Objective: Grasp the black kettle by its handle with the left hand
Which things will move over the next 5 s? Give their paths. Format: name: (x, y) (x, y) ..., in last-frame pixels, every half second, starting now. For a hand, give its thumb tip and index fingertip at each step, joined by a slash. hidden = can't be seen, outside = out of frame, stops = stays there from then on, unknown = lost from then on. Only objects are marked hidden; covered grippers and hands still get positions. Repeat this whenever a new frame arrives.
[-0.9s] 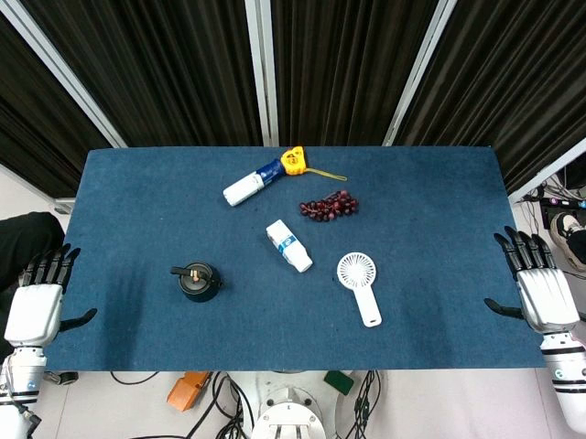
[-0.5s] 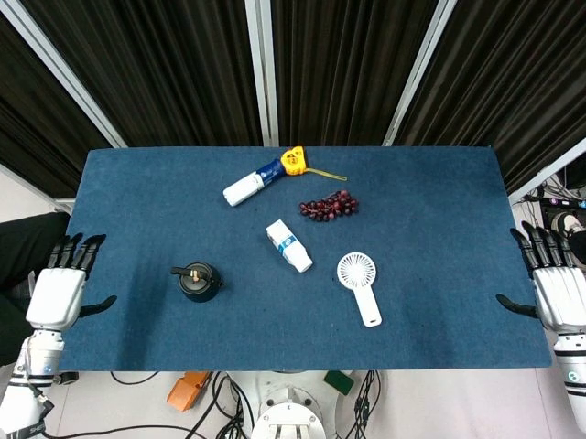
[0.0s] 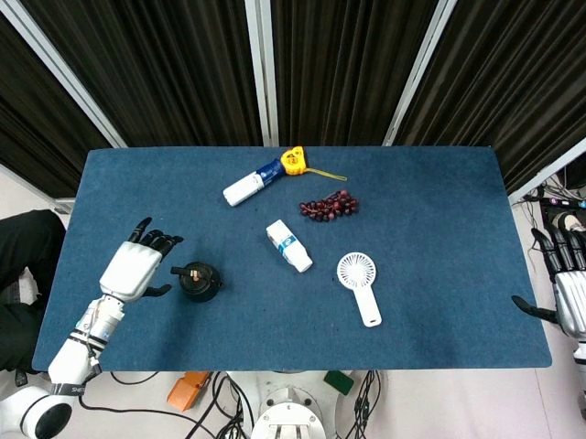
black kettle: (199, 282) (199, 282) (199, 282) (199, 282) (199, 282) (199, 284) (194, 283) (185, 273) (179, 271) (176, 267) (175, 265)
left robot hand: (169, 287)/(181, 239) (199, 291)/(209, 254) (202, 295)/(207, 261) (201, 296)/(201, 269) (199, 304)/(197, 274) (198, 299)/(193, 275) (195, 285)/(188, 269) (190, 277)/(183, 261) (183, 273)/(178, 258) (185, 269)/(180, 257) (187, 266)/(181, 257)
right robot hand: (514, 298)/(534, 230) (514, 300)/(533, 234) (513, 302)/(530, 235) (512, 302)/(529, 236) (512, 303)/(530, 237) (514, 304)/(534, 237) (517, 302)/(539, 235) (526, 296)/(552, 230) (523, 297)/(550, 231) (525, 300)/(551, 234) (526, 302)/(551, 235)

